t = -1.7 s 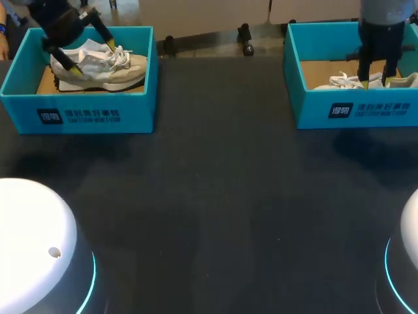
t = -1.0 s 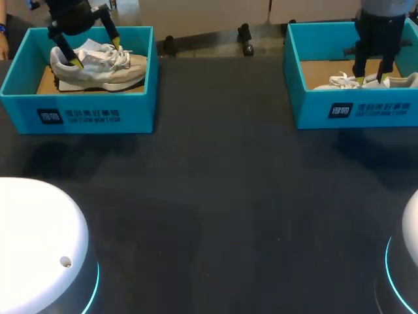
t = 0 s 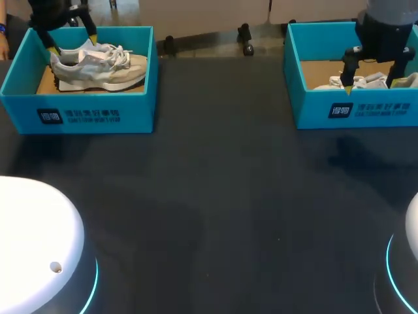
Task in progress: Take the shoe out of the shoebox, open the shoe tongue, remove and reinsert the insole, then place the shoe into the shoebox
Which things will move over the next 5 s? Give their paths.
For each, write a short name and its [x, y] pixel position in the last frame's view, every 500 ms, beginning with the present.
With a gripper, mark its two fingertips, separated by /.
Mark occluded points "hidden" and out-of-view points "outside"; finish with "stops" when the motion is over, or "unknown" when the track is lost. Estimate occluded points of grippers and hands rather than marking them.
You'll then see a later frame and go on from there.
white and beige sneaker: [98, 68] [98, 68] [98, 68] [98, 68] [98, 68] [98, 68] [98, 68] [98, 68] [98, 68] [97, 66] [92, 55]
robot's left gripper: [92, 45]/[60, 53] [79, 42]/[49, 44] [71, 39]/[42, 39] [68, 45]/[38, 45] [69, 45]/[39, 44] [64, 50]/[35, 48] [65, 58]/[43, 56] [64, 67]/[48, 65] [63, 71]/[50, 70] [59, 71]/[52, 71] [52, 59]/[47, 59]

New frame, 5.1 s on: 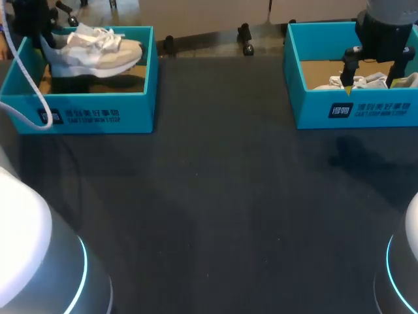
white and beige sneaker: [91, 53] [76, 32] [61, 10] [63, 12] [72, 18] [79, 32] [87, 46] [102, 64] [121, 87] [149, 119] [177, 138]
robot's left gripper: [49, 55]/[44, 54] [31, 33]/[25, 33] [18, 20]/[12, 20] [18, 21]/[13, 21] [25, 25]/[19, 25] [29, 38]/[23, 38] [35, 50]/[28, 50] [45, 67]/[38, 66] [61, 87]/[53, 86] [87, 116]/[79, 115] [110, 137]/[103, 135]

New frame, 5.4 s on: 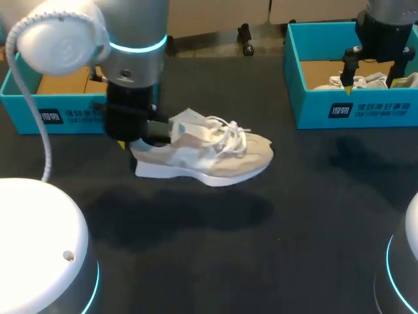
white and beige sneaker: [199, 150] [215, 164] [217, 181] [223, 192] [222, 196] stops
robot's left gripper: [133, 147]/[126, 146] [151, 162]/[144, 161] [157, 178]/[150, 177] [165, 191]/[158, 191] [164, 197]/[158, 196] [174, 200]/[147, 198] [178, 189]/[142, 191] [169, 170]/[133, 180] [146, 154]/[111, 169] [144, 154]/[109, 170] [143, 149]/[114, 170]

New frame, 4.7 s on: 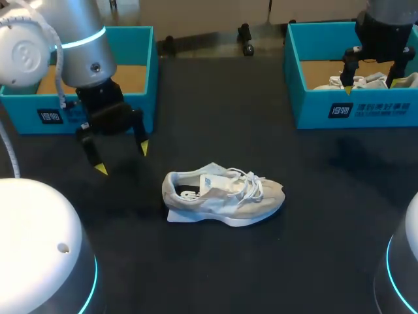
robot's left gripper: [140, 155]/[107, 172] [142, 146]/[115, 168] [130, 148]/[110, 175] [127, 159]/[112, 187] [124, 164]/[113, 193] [120, 174]/[113, 202] [119, 180]/[112, 208] [126, 179]/[122, 206] [143, 182]/[143, 210] [160, 185]/[159, 212] [172, 189]/[171, 216]

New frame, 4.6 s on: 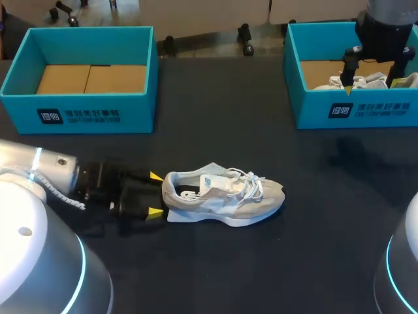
robot's left gripper: [162, 185]/[162, 212] [174, 188]/[173, 215] [178, 185]/[178, 212] [180, 184]/[179, 211] [184, 183]/[183, 210] [184, 185]/[183, 213] [184, 187]/[182, 211] [177, 183]/[175, 207] stops
robot's right gripper: [349, 93]/[385, 87] [349, 93]/[385, 87] [349, 93]/[385, 87] [349, 93]/[385, 87] [349, 93]/[385, 87] [349, 93]/[385, 87] [349, 93]/[385, 87] [349, 93]/[385, 87] [349, 93]/[385, 87] [336, 85]/[373, 82] [297, 80]/[335, 79]

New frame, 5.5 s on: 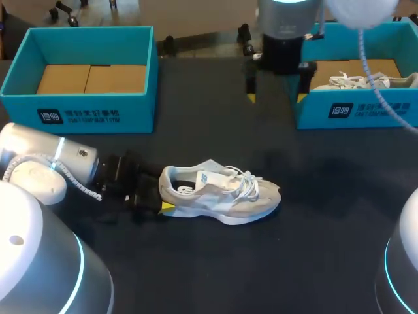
robot's right gripper: [256, 101]/[294, 101] [226, 122]/[264, 120] [206, 137]/[244, 135] [204, 137]/[243, 134] [204, 148]/[241, 142] [192, 159]/[229, 154] [187, 171]/[222, 166] [192, 181]/[226, 176] [195, 186]/[227, 180] [202, 191]/[233, 182] [210, 189]/[241, 178]

